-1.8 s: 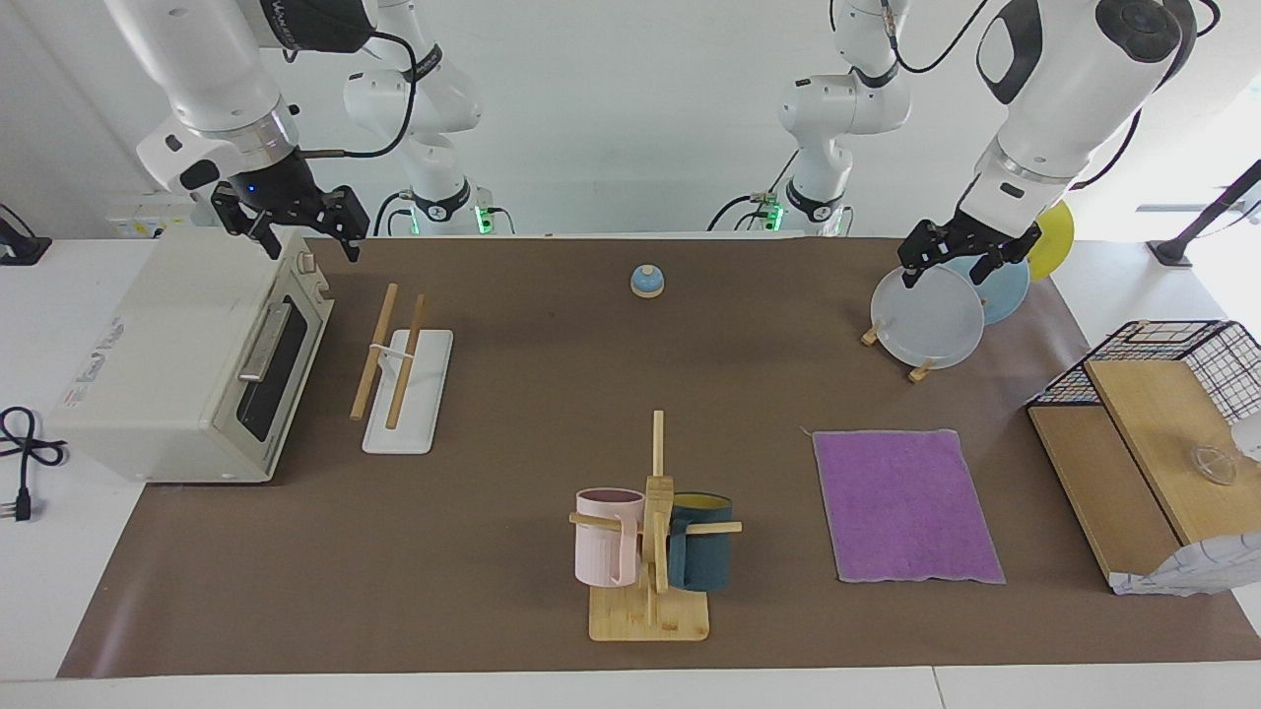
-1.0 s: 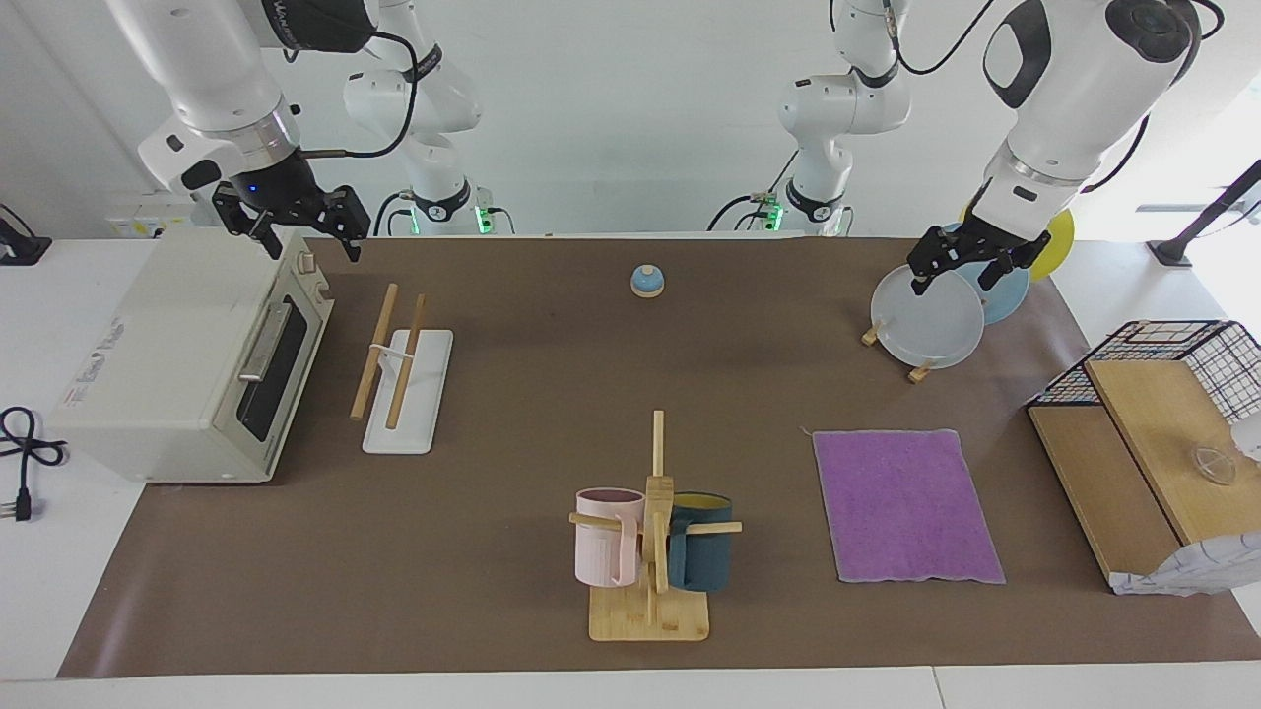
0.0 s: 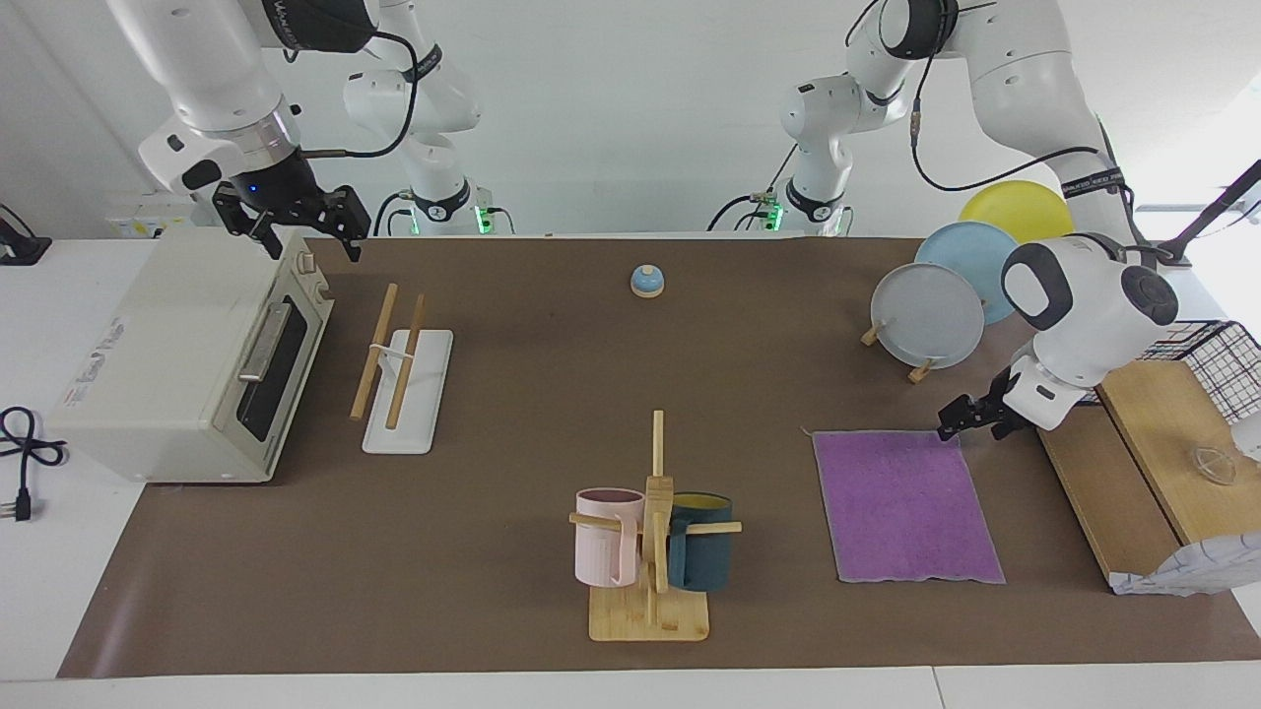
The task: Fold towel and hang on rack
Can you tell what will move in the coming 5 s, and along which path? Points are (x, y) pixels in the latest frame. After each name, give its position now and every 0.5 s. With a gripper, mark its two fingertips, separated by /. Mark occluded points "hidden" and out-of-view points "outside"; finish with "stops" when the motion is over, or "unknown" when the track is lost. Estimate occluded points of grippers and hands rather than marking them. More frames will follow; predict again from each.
purple and gray towel: (904, 504) (904, 504) (904, 504) (904, 504) (904, 504) (904, 504) (904, 504) (904, 508) (875, 505) (855, 499) (845, 496)
robot's left gripper: (946, 437)/(996, 436) (936, 440)/(982, 440) (934, 442)/(965, 442) (938, 442)/(963, 443) (940, 445)/(966, 446) (946, 447)/(959, 448) (953, 451)/(954, 451) (950, 460)/(951, 460) (882, 438)/(883, 439) (812, 429)/(820, 432) (839, 401)/(891, 419)

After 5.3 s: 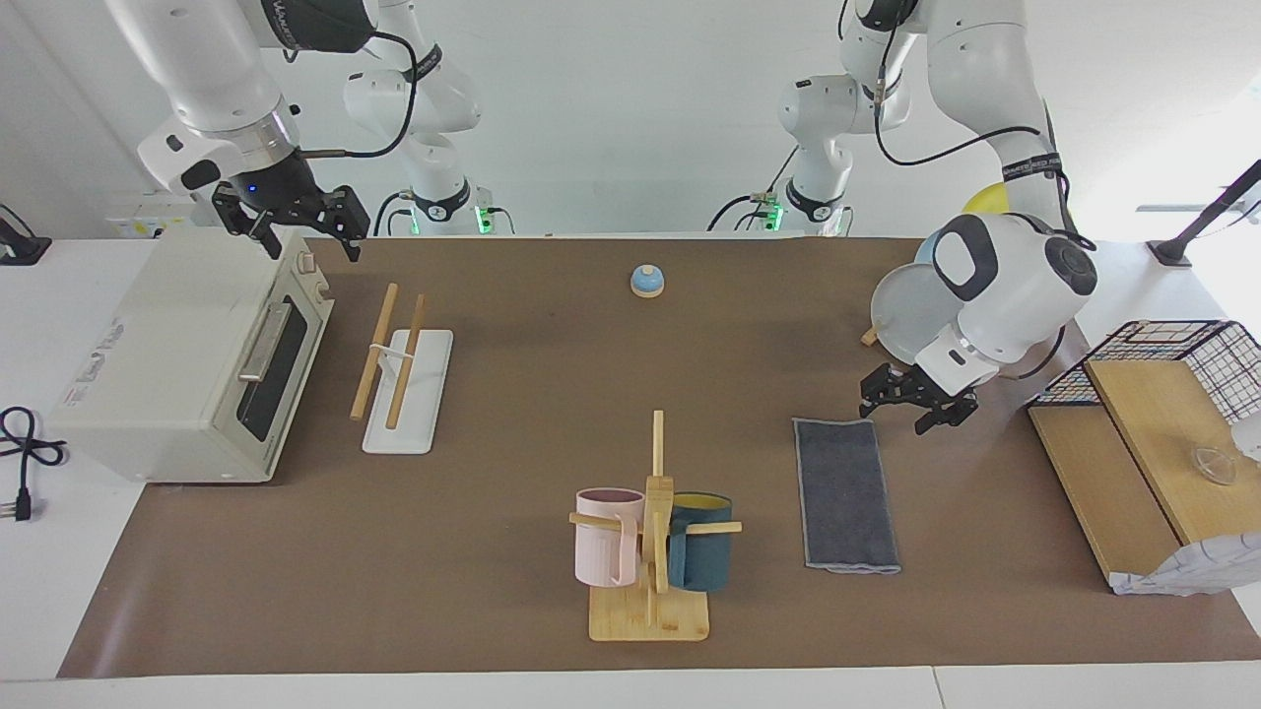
purple and gray towel: (845, 496) (845, 496) (845, 496) (845, 496) (847, 496) (850, 495) (846, 416) (782, 350) (687, 322) (613, 295) (613, 294)
robot's left gripper: (865, 416)/(917, 431) (850, 460)/(894, 472) (854, 468)/(881, 475) (858, 472)/(877, 476) (862, 477)/(863, 477) (863, 470)/(865, 470) (861, 413)/(862, 413) (802, 343)/(802, 342) (717, 311)/(717, 310) (639, 281)/(638, 280) (634, 278)/(633, 276)
robot's right gripper: (279, 253)/(352, 255) (279, 253)/(352, 255) (279, 253)/(352, 255) (279, 253)/(353, 255) (281, 253)/(354, 255) (290, 256)/(362, 257) (313, 258)/(381, 257) (370, 253)/(423, 258) (451, 243)/(465, 267) (552, 229)/(555, 261) (579, 232)/(583, 263)

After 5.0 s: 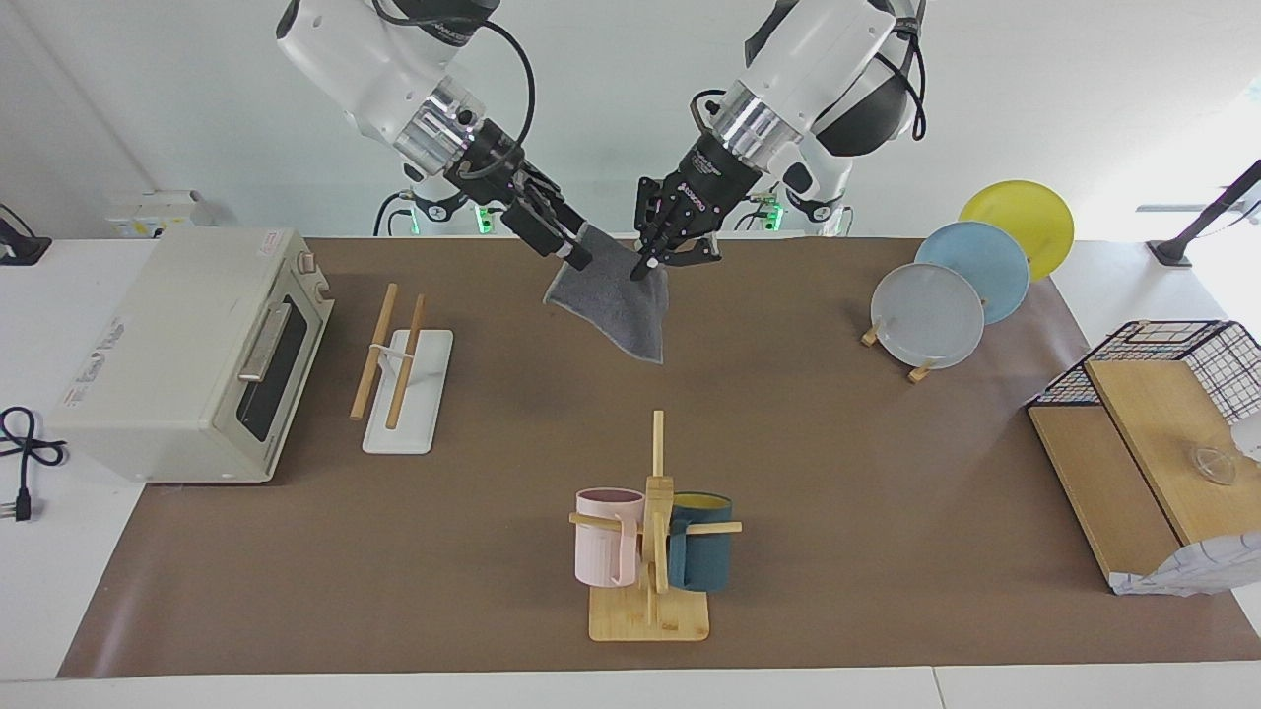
purple and gray towel: (613, 293) (611, 291) (613, 291) (614, 292) (578, 314) (510, 344) (467, 352) (447, 360) (415, 362) (398, 358) (390, 358)
robot's left gripper: (634, 277)/(632, 276) (633, 276)/(631, 275) (633, 276)/(632, 275) (633, 277)/(632, 275) (636, 282)/(617, 257) (677, 300)/(652, 255) (786, 330)/(780, 292) (867, 331)/(891, 307) (918, 303)/(980, 296) (905, 297)/(968, 296) (920, 290)/(983, 288)
robot's right gripper: (582, 231)/(586, 264) (584, 238)/(589, 272) (593, 262)/(596, 279) (595, 270)/(596, 271) (562, 283)/(564, 283) (501, 305)/(503, 305) (464, 317)/(466, 317) (421, 326)/(423, 326) (366, 332)/(368, 332) (346, 332)/(348, 332) (333, 332)/(335, 332)

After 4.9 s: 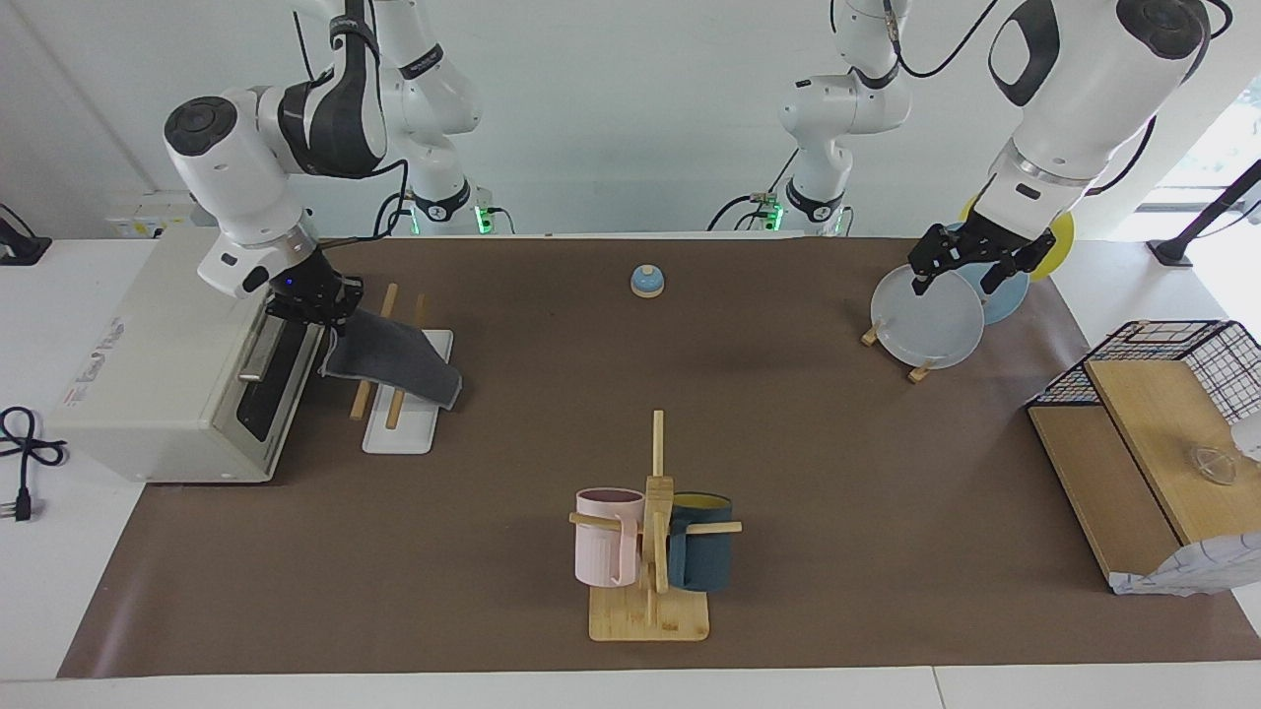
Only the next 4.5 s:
robot's right gripper: (337, 332)/(339, 332) (333, 334)/(334, 334) (331, 335)/(337, 334) (303, 336)/(357, 325) (276, 309)/(343, 296) (252, 268)/(325, 258) stops

